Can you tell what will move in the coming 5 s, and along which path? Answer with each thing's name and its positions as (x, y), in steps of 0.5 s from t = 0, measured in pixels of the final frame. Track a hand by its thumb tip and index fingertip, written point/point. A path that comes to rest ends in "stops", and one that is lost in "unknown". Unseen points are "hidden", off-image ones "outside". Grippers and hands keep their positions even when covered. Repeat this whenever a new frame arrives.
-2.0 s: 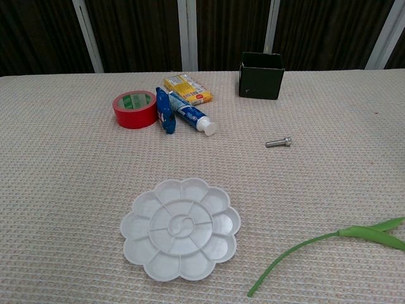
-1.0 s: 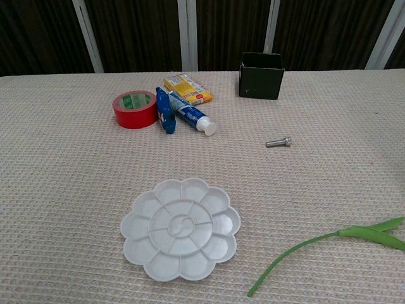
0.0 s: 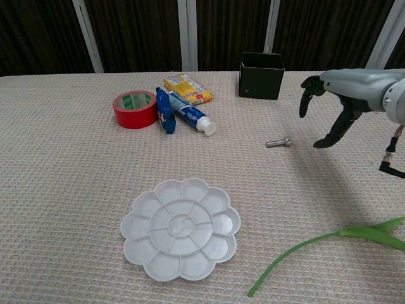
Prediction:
silver metal bolt: (279, 143) (279, 143) (279, 143) (279, 143) (279, 143) (279, 143) (279, 143) (278, 144) (278, 143) (278, 143) (275, 128)
right robot hand: (315, 146)/(302, 115) (291, 143)/(284, 126) (282, 146)/(277, 131) (273, 148)/(270, 136) (273, 149)/(271, 138) (270, 148)/(270, 137) (270, 148)/(270, 139) (268, 148)/(270, 139) (269, 148)/(269, 141) (268, 146)/(268, 140) (267, 128)/(268, 121)

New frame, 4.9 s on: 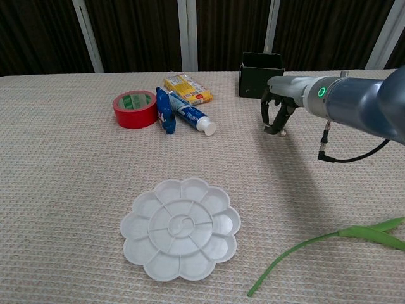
silver metal bolt: (275, 129) (275, 123) (263, 109) (266, 121) (268, 131) (270, 133) (273, 133) stops
right robot hand: (266, 130)/(266, 123) (269, 120)/(270, 114) (260, 103)/(262, 98) (264, 117)/(265, 112) (265, 126)/(267, 121) (267, 128)/(269, 123) (272, 128)/(272, 123) (276, 129)/(274, 124) (282, 126)/(275, 112) outside outside

